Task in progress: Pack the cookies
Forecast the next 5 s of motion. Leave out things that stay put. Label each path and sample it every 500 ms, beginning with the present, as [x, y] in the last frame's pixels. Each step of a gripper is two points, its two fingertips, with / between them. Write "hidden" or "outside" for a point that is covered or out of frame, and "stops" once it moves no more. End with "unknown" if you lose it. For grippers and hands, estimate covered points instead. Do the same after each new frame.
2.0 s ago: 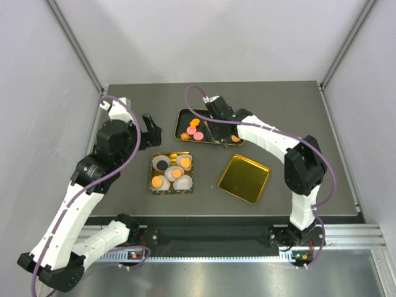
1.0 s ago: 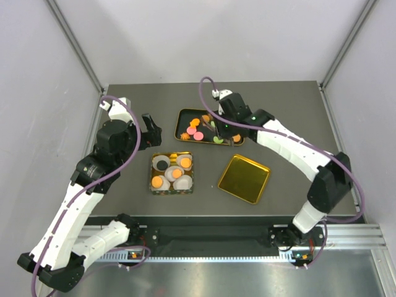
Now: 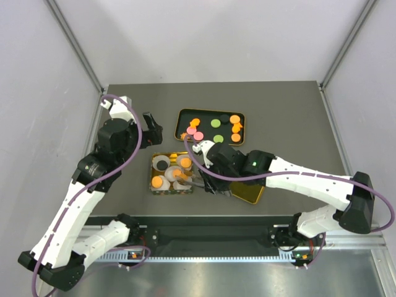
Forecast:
orange swirl cookie: [183, 176] [184, 177] [184, 183] [184, 184] [184, 184] [184, 184] [184, 184] [184, 184] [184, 184] [188, 184] [193, 184]
metal tongs: [202, 183] [202, 183] [203, 184] [204, 181] [251, 132] [272, 126] [276, 127] stops
robot's left gripper: [137, 131]/[161, 127] [137, 131]/[161, 127] [137, 131]/[161, 127] [137, 131]/[161, 127] [141, 133]/[165, 129] [146, 142]/[169, 139] [150, 148]/[172, 144] [142, 154]/[162, 145] [148, 172]/[164, 160] [154, 173]/[168, 161] [159, 175]/[172, 163]
robot's right gripper: [206, 189]/[211, 184] [206, 190]/[212, 185] [206, 192]/[213, 186] [207, 188]/[214, 182] [251, 133]/[260, 133] [269, 128]/[279, 130] [269, 129]/[286, 134] [264, 131]/[283, 136] [259, 160]/[277, 165] [258, 163]/[274, 169] [255, 169]/[269, 173]

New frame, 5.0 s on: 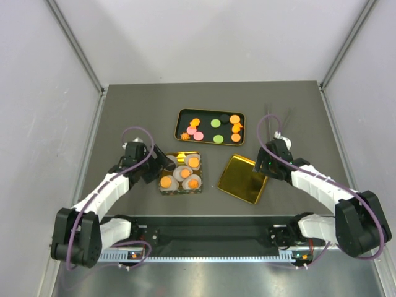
square cookie tin with paper cups: [180, 173] [185, 173] [186, 173] stops
green Christmas tin lid with gold inside: [243, 179] [244, 180] [245, 180] [244, 181] [240, 178] [233, 159] [218, 157] [207, 155] [203, 151] [204, 150] [204, 147]
robot's left gripper: [160, 175]/[173, 163] [164, 175]/[178, 163] [165, 175]/[178, 163] [166, 175]/[179, 163] [165, 173]/[180, 163] [165, 147]/[181, 141] [186, 153]/[200, 150] [195, 152]/[197, 151] [192, 147]/[194, 147] stops
robot's right gripper: [255, 169]/[268, 173] [257, 172]/[271, 176] [260, 175]/[272, 180] [261, 183]/[267, 185] [263, 179]/[263, 179] [257, 153]/[257, 153] [237, 151]/[237, 151] [225, 149]/[230, 150] [199, 168]/[215, 154] [201, 175]/[212, 157] [204, 163]/[212, 151]

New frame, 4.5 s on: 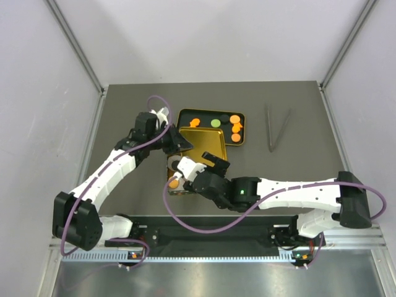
green Christmas tin lid with gold inside: [204, 150] [204, 147] [202, 144] [194, 143] [188, 150] [179, 161] [181, 164] [184, 166] [187, 168] [188, 169] [190, 170]
robot's left gripper: [191, 147]/[193, 146] [192, 145]/[194, 144] [189, 143]/[195, 136] [151, 122]/[162, 112] [149, 128]/[164, 121] [153, 152]/[168, 145] [157, 159]/[172, 152] [163, 166]/[178, 159] [163, 167]/[178, 159] [164, 169]/[180, 162] [167, 172]/[183, 166]
robot's right gripper: [201, 175]/[212, 157] [204, 163]/[212, 151] [207, 155]/[207, 154] [195, 156]/[196, 155] [187, 158]/[187, 157] [182, 163]/[183, 163] [186, 163]/[186, 164] [189, 163]/[189, 163] [192, 166]/[193, 166] [195, 165]/[195, 166] [201, 165]/[202, 167]

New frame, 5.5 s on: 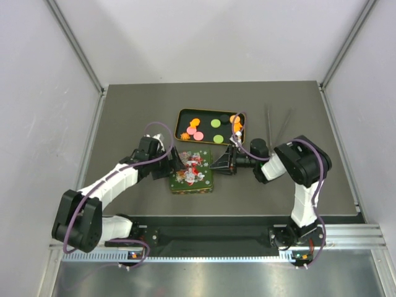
robot's right gripper: [210, 166]/[211, 169] [212, 165]/[217, 170] [210, 165]/[219, 169] [206, 171]/[212, 172] [205, 174]/[213, 176] [208, 180]/[218, 182] [205, 187]/[212, 189] stops

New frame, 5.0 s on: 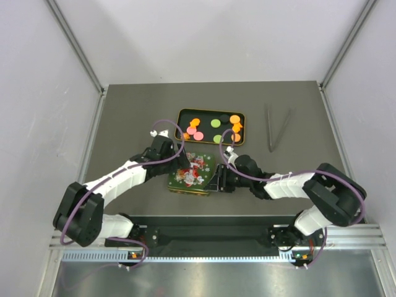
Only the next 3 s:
square cookie tin with paper cups: [192, 174] [192, 176] [192, 176] [194, 175] [200, 173] stops
green Christmas tin lid with gold inside: [192, 173] [192, 174] [192, 174] [194, 173] [200, 171] stops
robot's left gripper: [171, 170]/[189, 165] [168, 166]/[188, 161] [165, 176]/[183, 170] [170, 187]/[180, 182] [179, 184]/[182, 182] [171, 177]/[181, 173] [163, 142]/[181, 139]
robot's right gripper: [205, 188]/[210, 189] [211, 171]/[224, 172] [208, 157]/[220, 160] [206, 157]/[217, 159] [207, 155]/[216, 157] [211, 156]/[222, 159] [234, 119]/[251, 121]

